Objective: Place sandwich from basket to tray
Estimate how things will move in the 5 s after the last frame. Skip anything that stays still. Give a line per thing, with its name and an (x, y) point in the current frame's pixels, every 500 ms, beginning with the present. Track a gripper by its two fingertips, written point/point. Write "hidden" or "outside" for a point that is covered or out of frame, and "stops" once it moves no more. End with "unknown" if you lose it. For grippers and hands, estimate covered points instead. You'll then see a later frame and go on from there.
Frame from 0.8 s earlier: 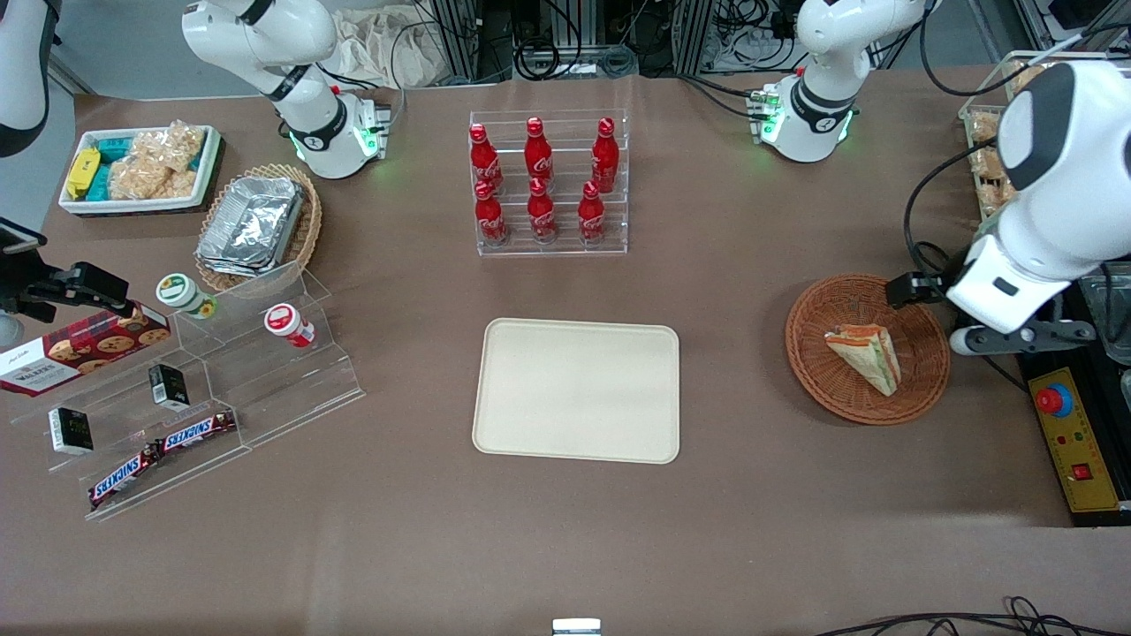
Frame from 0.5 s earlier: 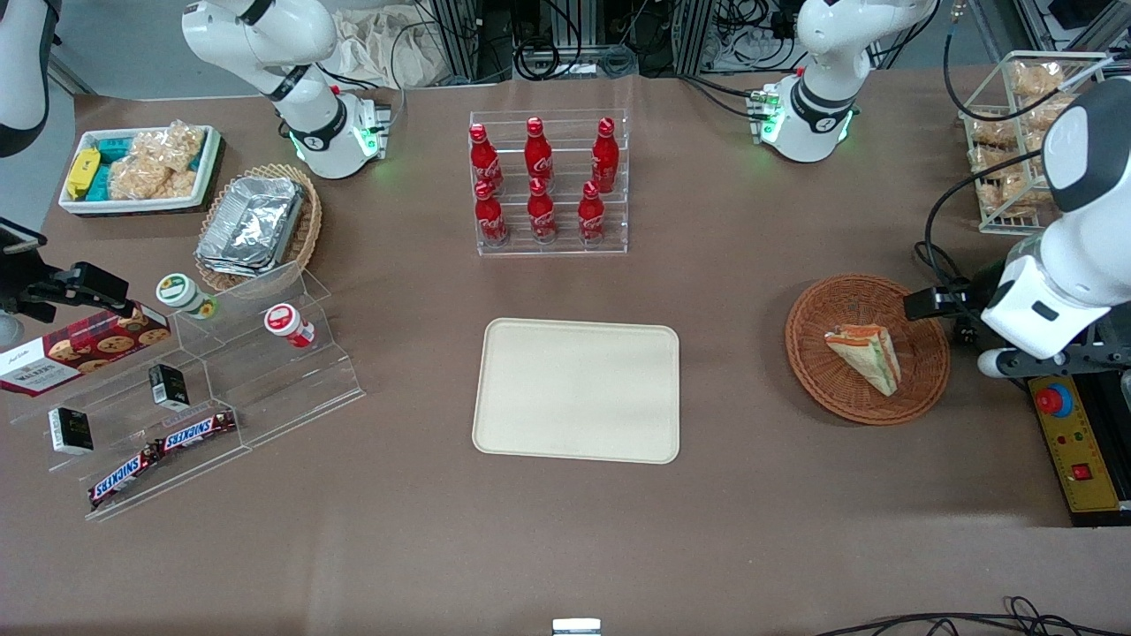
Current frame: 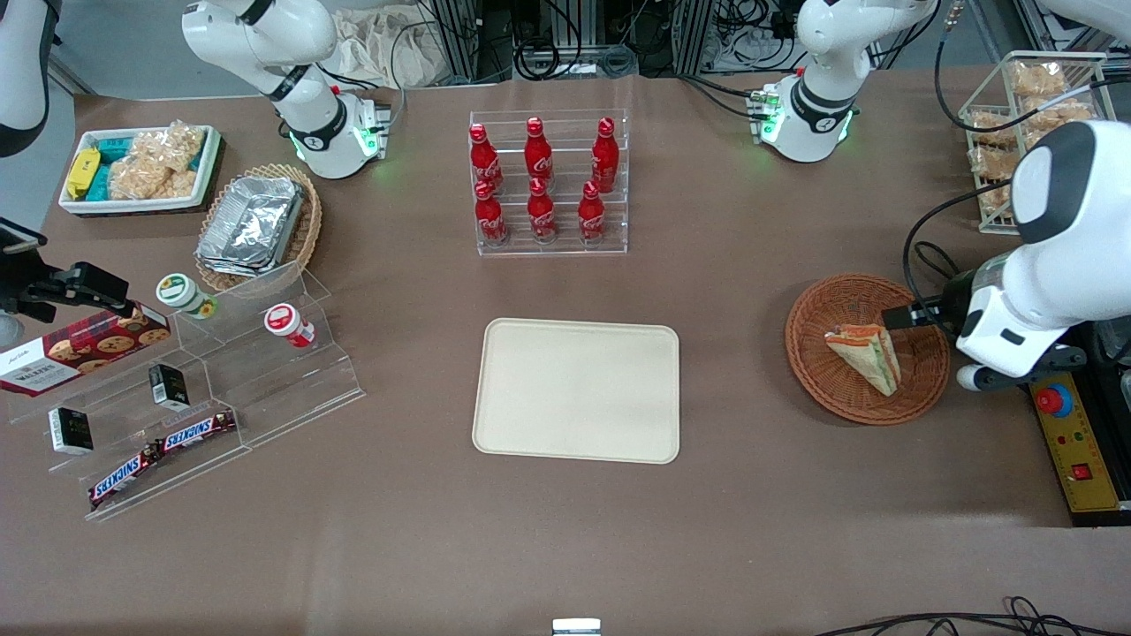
wrapped triangular sandwich: (866, 355) (866, 355) (866, 355) (866, 355) (866, 355) (868, 352) (872, 348) (862, 340) (760, 346) hidden hidden
gripper: (891, 330)/(950, 314) (893, 352)/(933, 324) (882, 363)/(913, 331) (879, 364)/(908, 331) (874, 366)/(899, 333) (863, 361)/(875, 345) (877, 347)/(886, 337) (864, 332)/(872, 327) (748, 339)/(757, 337) (670, 380)/(679, 379) (642, 386)/(650, 386)

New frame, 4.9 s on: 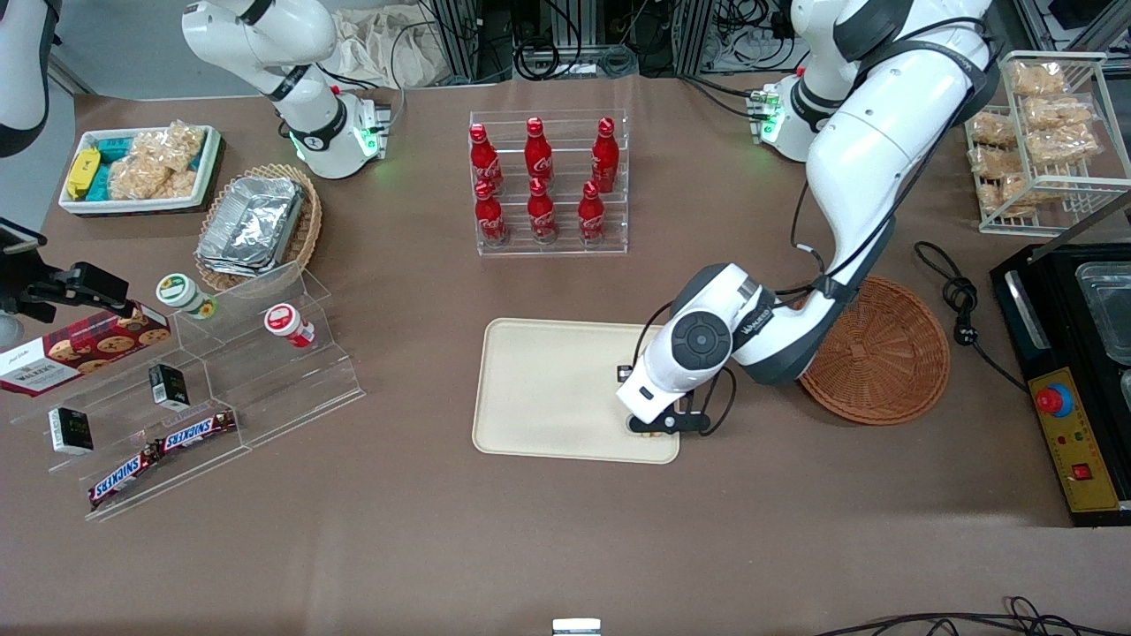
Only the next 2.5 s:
gripper: (643, 386)/(651, 386) (637, 397)/(672, 395) (713, 390)/(768, 380) (798, 328)/(859, 315) (845, 302)/(913, 298) (903, 291)/(974, 297)

